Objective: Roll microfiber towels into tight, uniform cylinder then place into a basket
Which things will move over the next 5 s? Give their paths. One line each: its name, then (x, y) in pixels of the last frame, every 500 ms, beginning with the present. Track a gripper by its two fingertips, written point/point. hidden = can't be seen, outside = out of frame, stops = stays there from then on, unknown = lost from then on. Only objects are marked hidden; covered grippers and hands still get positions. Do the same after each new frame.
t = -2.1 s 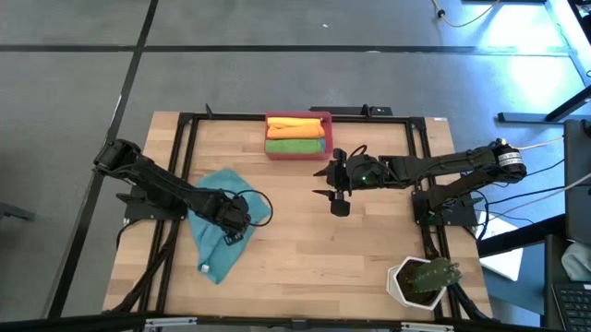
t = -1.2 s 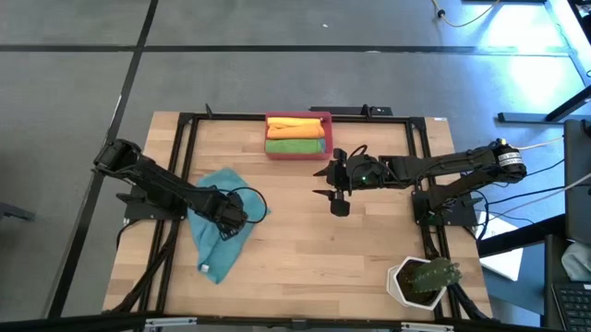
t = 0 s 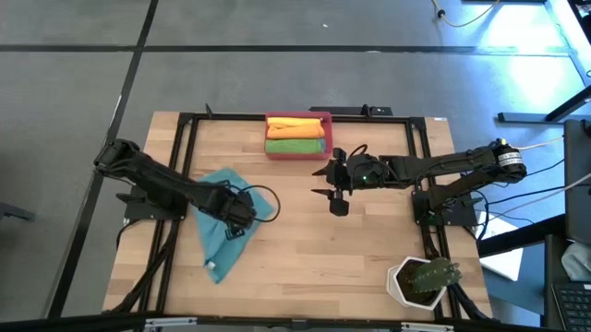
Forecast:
blue microfiber towel: (227, 219) (250, 219) (262, 216) (263, 213) (268, 201) (285, 180) (306, 158) (305, 169) (302, 202) (303, 211) (303, 207)
robot's left gripper: (235, 211)/(235, 211) (262, 183)/(262, 183) (270, 174)/(270, 174) (270, 170)/(270, 170) (271, 162)/(271, 162) (276, 129)/(276, 129) (281, 117)/(281, 117) (271, 137)/(271, 137) (269, 181)/(269, 181) (261, 174)/(261, 174) (260, 178)/(260, 178)
robot's right gripper: (312, 191)/(313, 176) (302, 200)/(303, 185) (290, 210)/(292, 198) (293, 231)/(293, 220) (295, 223)/(295, 222) (319, 175)/(319, 174) (338, 150)/(338, 150) (337, 164)/(337, 163) (328, 210)/(328, 209) (330, 197)/(330, 196) (332, 216)/(332, 215)

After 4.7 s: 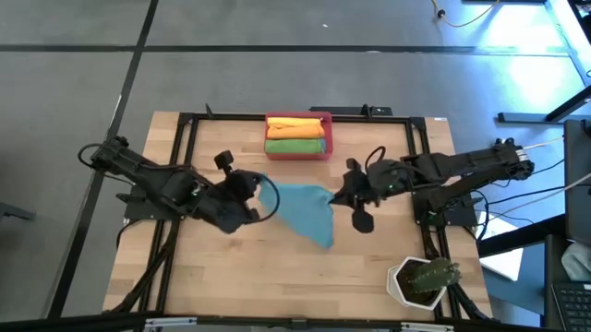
blue microfiber towel: (301, 208) (304, 207) (304, 194) (305, 189) (299, 208) (298, 252) (294, 225) (296, 212) (295, 215) stops
robot's left gripper: (261, 175)/(261, 175) (258, 171)/(258, 171) (264, 158)/(264, 158) (272, 151)/(272, 151) (267, 199)/(267, 199) (250, 213)/(250, 213) (256, 182)/(256, 182) (265, 179)/(265, 179) (263, 203)/(263, 203) (260, 221)/(260, 221) (258, 231)/(258, 238)
robot's right gripper: (329, 201)/(329, 201) (332, 205)/(332, 205) (345, 165)/(345, 165) (349, 156)/(349, 156) (335, 211)/(335, 211) (340, 237)/(340, 236) (339, 184)/(339, 184) (339, 187)/(339, 187) (336, 214)/(336, 214) (334, 231)/(334, 230) (336, 243)/(334, 236)

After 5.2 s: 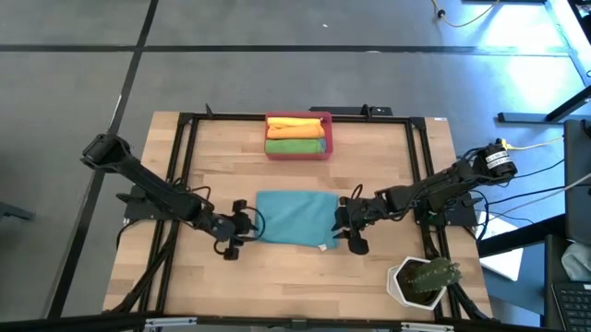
robot's left gripper: (258, 231)/(257, 239) (257, 207)/(258, 214) (262, 195)/(264, 201) (256, 194)/(258, 200) (277, 188)/(279, 196) (282, 185)/(284, 193) (286, 187)/(288, 193) (285, 196)/(285, 202) (275, 205)/(276, 211) (272, 214)/(273, 220) (269, 211)/(270, 218)
robot's right gripper: (334, 239)/(332, 232) (328, 219)/(329, 212) (331, 203)/(333, 198) (334, 191)/(336, 187) (321, 195)/(322, 191) (311, 203)/(311, 199) (312, 206)/(313, 201) (321, 218)/(321, 214) (323, 219)/(323, 215) (323, 220)/(323, 216) (326, 228)/(326, 224)

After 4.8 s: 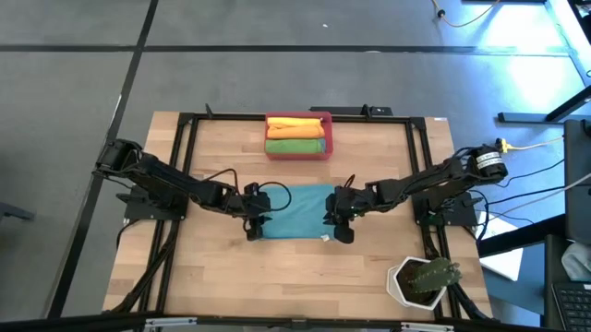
blue microfiber towel: (295, 211) (295, 211) (295, 209) (295, 209) (296, 210) (297, 217) (296, 227) stops
robot's left gripper: (271, 212)/(271, 219) (263, 211)/(265, 217) (274, 205)/(275, 212) (277, 186)/(279, 192) (266, 193)/(268, 199) (264, 211)/(265, 217) (266, 239)/(265, 245) (286, 230)/(285, 237) (296, 226)/(295, 234) (292, 212)/(291, 219) (279, 218)/(278, 225)
robot's right gripper: (324, 224)/(324, 219) (325, 226)/(326, 222) (327, 223)/(328, 220) (329, 223)/(330, 219) (332, 222)/(333, 218) (336, 221)/(336, 217) (338, 201)/(339, 196) (338, 222)/(338, 218) (338, 238)/(337, 233) (338, 241)/(338, 237) (338, 223)/(339, 219)

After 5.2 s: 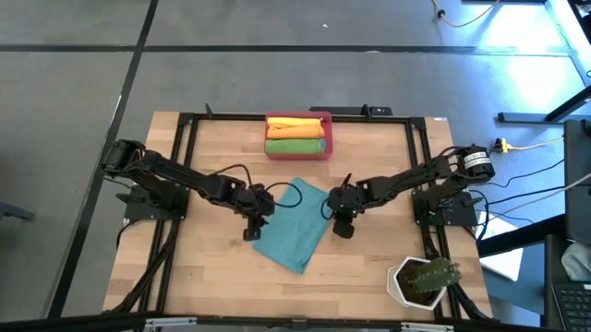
robot's left gripper: (268, 217)/(268, 224) (259, 223)/(258, 230) (257, 230)/(256, 237) (259, 230)/(257, 237) (267, 226)/(265, 233) (269, 229)/(267, 236) (264, 236)/(262, 243) (259, 237)/(255, 247) (264, 242)/(258, 251) (266, 243)/(260, 250) (267, 247)/(263, 251)
robot's right gripper: (337, 217)/(338, 214) (337, 197)/(339, 193) (344, 211)/(345, 207) (339, 226)/(339, 221) (334, 228)/(334, 223) (331, 229)/(331, 224) (323, 239)/(322, 233) (319, 258)/(314, 244) stops

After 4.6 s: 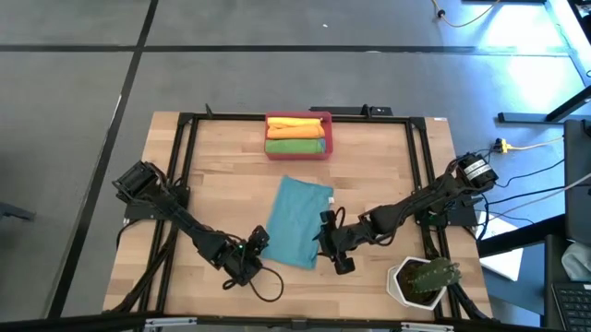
blue microfiber towel: (295, 222) (295, 223) (295, 223) (296, 223) (300, 221) (302, 216) (302, 215) (302, 213) (303, 210) (302, 216) (302, 221)
robot's left gripper: (266, 243)/(260, 250) (267, 247)/(264, 251) (266, 251)/(266, 251) (272, 248)/(272, 248) (280, 239)/(280, 239) (286, 225)/(286, 225) (286, 221)/(286, 221) (286, 216)/(286, 216) (284, 221)/(284, 221) (273, 246)/(273, 246) (274, 248)/(274, 248)
robot's right gripper: (318, 254)/(314, 241) (318, 254)/(314, 241) (313, 259)/(310, 245) (316, 269)/(311, 255) (313, 259)/(311, 245) (309, 258)/(309, 244) (310, 261)/(310, 247) (313, 262)/(313, 249) (314, 253)/(314, 252) (317, 259)/(317, 258) (325, 257)/(325, 257)

